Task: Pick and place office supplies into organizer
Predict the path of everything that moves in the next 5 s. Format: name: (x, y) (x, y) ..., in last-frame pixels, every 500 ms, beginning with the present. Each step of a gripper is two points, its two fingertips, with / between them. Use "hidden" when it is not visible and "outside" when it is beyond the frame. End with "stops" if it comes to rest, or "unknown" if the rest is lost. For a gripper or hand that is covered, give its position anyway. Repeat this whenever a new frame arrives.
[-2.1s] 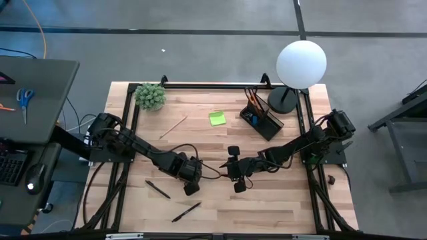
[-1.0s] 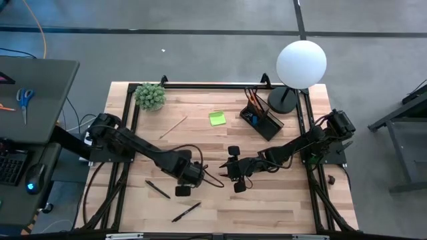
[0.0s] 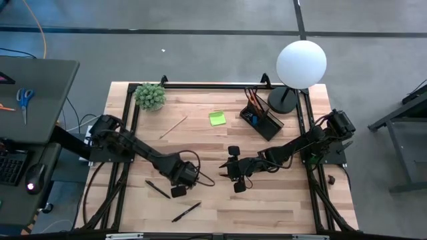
robot's left gripper: (179, 175)/(179, 178) (197, 173)/(198, 176) (183, 166)/(183, 169) (184, 173)/(184, 176) (188, 176)/(188, 179) (192, 175)/(191, 179) stops
robot's right gripper: (220, 175)/(219, 169) (220, 176)/(219, 169) (217, 184)/(215, 177) (202, 189)/(202, 176) (197, 188)/(198, 176) (198, 188)/(199, 176) (198, 188)/(200, 176) (199, 186)/(200, 178) (203, 178)/(204, 172) (240, 139)/(242, 134) (258, 123)/(262, 118)

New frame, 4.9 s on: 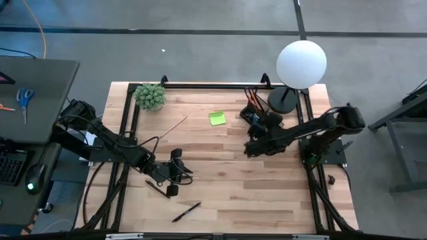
black pen: (186, 212) (186, 212) (186, 212) (186, 212) (186, 212) (186, 212) (186, 212) (186, 212) (187, 210) (189, 209) (195, 200)
robot's left gripper: (192, 174)/(192, 177) (193, 174)/(192, 177) (193, 174)/(192, 177) (192, 181)/(191, 184) (180, 201)/(179, 204) (181, 211)/(180, 214) (184, 215)/(183, 224) (183, 208)/(183, 220) (184, 208)/(183, 215) (186, 205)/(186, 206) (200, 188)/(200, 188)
robot's right gripper: (258, 124)/(261, 119) (255, 119)/(258, 115) (252, 117)/(257, 112) (247, 131)/(250, 125) (233, 158)/(234, 151) (235, 158)/(236, 151) (235, 158)/(236, 151) (235, 158)/(236, 151) (235, 158)/(236, 151) (235, 159)/(236, 152) (236, 166)/(236, 159)

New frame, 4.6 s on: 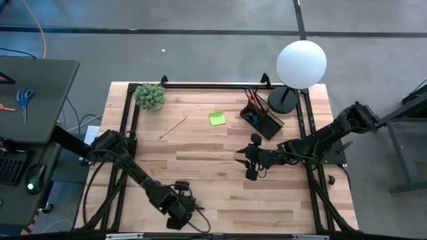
black pen: (189, 209) (196, 198) (204, 188) (211, 177) (219, 177) (220, 177) (221, 178) (221, 179) (221, 178) (222, 174) (231, 163)
robot's left gripper: (188, 203)/(188, 204) (202, 185)/(202, 185) (207, 178)/(206, 178) (207, 175)/(207, 176) (215, 175)/(215, 176) (217, 177)/(217, 178) (218, 177)/(218, 178) (219, 176)/(219, 176) (219, 176)/(219, 177) (219, 177)/(219, 177) (216, 169)/(216, 174)
robot's right gripper: (235, 160)/(236, 153) (237, 169)/(237, 162) (236, 172)/(236, 165) (226, 174)/(226, 165) (223, 176)/(223, 167) (225, 178)/(225, 171) (226, 180)/(225, 174) (227, 184)/(227, 178) (227, 182)/(227, 178) (227, 180)/(227, 179) (232, 166)/(232, 165)

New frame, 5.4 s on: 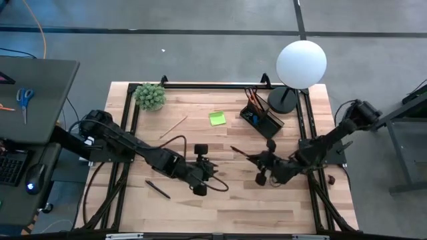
black pen: (245, 154) (246, 158) (246, 162) (245, 165) (244, 165) (244, 164) stops
robot's left gripper: (217, 168)/(217, 171) (226, 166)/(226, 167) (229, 155)/(228, 166) (231, 153)/(231, 164) (231, 155)/(231, 161) (231, 158)/(231, 159) (231, 158)/(231, 159) (230, 160)/(230, 160) (230, 158)/(230, 158) stops
robot's right gripper: (246, 159)/(247, 158) (248, 163)/(248, 162) (246, 164)/(246, 163) (244, 168)/(244, 167) (244, 168)/(244, 167) (244, 168)/(244, 167) (243, 165)/(243, 163) (242, 165)/(243, 161) (243, 165)/(243, 162) (240, 163)/(240, 159) (238, 164)/(237, 160)

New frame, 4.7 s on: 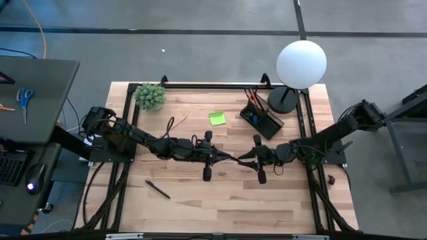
black pen: (242, 162) (242, 161) (244, 155) (246, 146) (257, 108) (256, 94) (255, 93) (256, 96) (257, 98) stops
robot's left gripper: (230, 156)/(230, 156) (230, 156)/(230, 156) (230, 156)/(230, 156) (225, 151)/(226, 156) (221, 153)/(221, 159) (221, 164)/(221, 170) (216, 167)/(215, 173) (212, 165)/(212, 171) (202, 149)/(204, 153) (200, 146)/(202, 150) (187, 139)/(189, 144)
robot's right gripper: (238, 163)/(237, 160) (237, 163)/(237, 160) (235, 160)/(235, 156) (238, 144)/(238, 143) (252, 108)/(252, 107) (254, 93)/(255, 92) (254, 90)/(255, 90) (255, 94)/(259, 91) (249, 99)/(253, 95) (241, 129)/(242, 123) (233, 145)/(234, 139)

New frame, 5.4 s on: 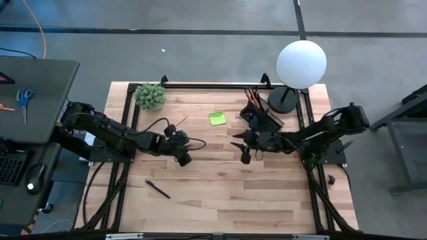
green sticky note pad: (218, 119) (218, 119) (218, 119) (218, 119) (218, 119) (218, 119) (220, 119) (229, 121) (244, 122) (263, 122) (269, 123)
robot's left gripper: (188, 140)/(191, 145) (198, 133)/(200, 138) (202, 129)/(203, 135) (201, 117)/(201, 122) (199, 114)/(199, 119) (195, 119)/(196, 123) stops
robot's right gripper: (230, 143)/(232, 137) (221, 123)/(222, 118) (219, 114)/(219, 109) (222, 113)/(223, 108) (222, 115)/(222, 110) (220, 113)/(220, 110) (222, 114)/(222, 114) (230, 114)/(230, 114) (258, 120)/(258, 120) (279, 121)/(279, 121) (279, 121)/(279, 121)

